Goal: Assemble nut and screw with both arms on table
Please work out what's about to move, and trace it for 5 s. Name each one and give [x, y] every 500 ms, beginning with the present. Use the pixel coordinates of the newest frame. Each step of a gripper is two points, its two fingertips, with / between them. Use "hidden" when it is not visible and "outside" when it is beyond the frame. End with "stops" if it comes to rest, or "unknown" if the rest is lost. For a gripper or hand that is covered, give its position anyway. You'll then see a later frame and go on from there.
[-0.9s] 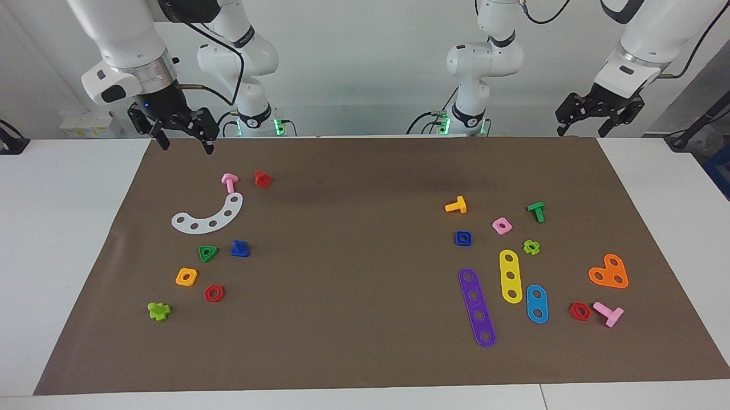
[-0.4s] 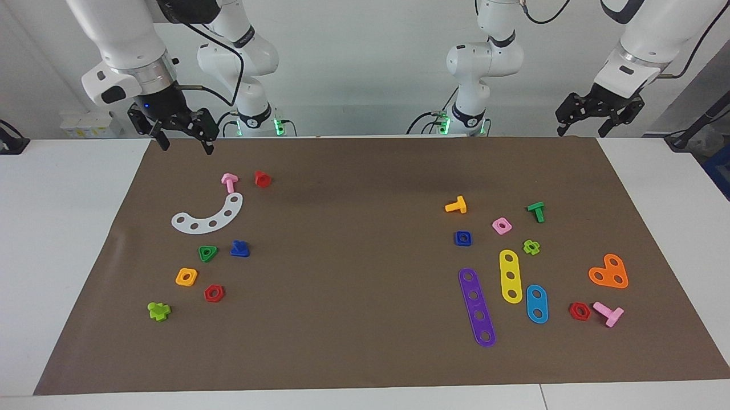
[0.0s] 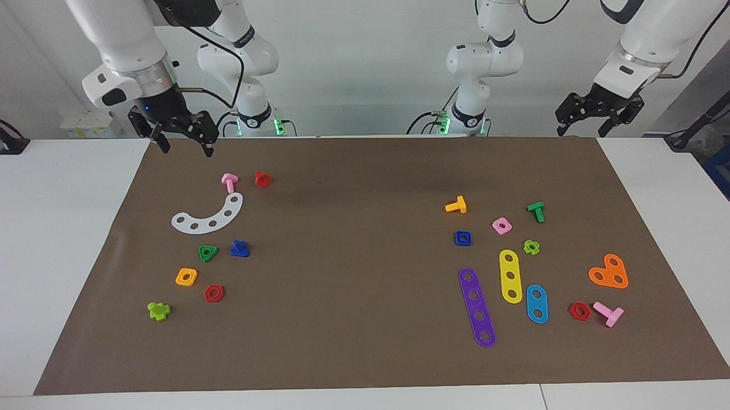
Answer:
blue triangular-head screw: [240, 249] [240, 249] [240, 249] [240, 249] [240, 249] [241, 249] [257, 246] [308, 231] [351, 221] [365, 221] [365, 223]
robot's left gripper: [563, 132]/[602, 133] [557, 136]/[595, 137] [531, 155]/[565, 157] [499, 202]/[530, 205] [481, 217]/[509, 220] [464, 234]/[491, 236] [454, 241]/[479, 243] [455, 238]/[476, 240] [459, 239]/[473, 240] stops
robot's right gripper: [168, 151]/[208, 154] [183, 187]/[219, 189] [202, 221]/[234, 222] [217, 245]/[244, 245] [225, 249]/[249, 249] [234, 249]/[245, 249] [239, 247]/[246, 247] [304, 233]/[310, 233] [349, 217]/[355, 218] [363, 222]/[369, 223] [353, 219]/[375, 222]

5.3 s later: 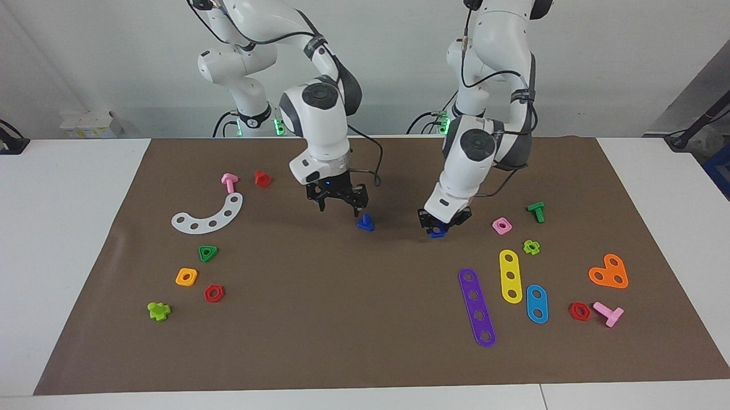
blue square nut: [436, 230] [390, 214] [373, 210] [368, 212] [364, 215] stops
robot's left gripper: [430, 232]/[445, 230] [381, 217]/[395, 214] [363, 213]/[376, 210] [358, 217]/[372, 213] [356, 219]/[369, 216] [354, 217]/[368, 214] [355, 216]/[369, 213] [349, 217]/[377, 210] [405, 207]/[437, 199] [516, 182]/[549, 181] [557, 159]/[592, 157]
robot's right gripper: [325, 211]/[356, 216] [231, 193]/[265, 200] [178, 172]/[216, 179] [159, 151]/[200, 156] [163, 151]/[203, 156] stops

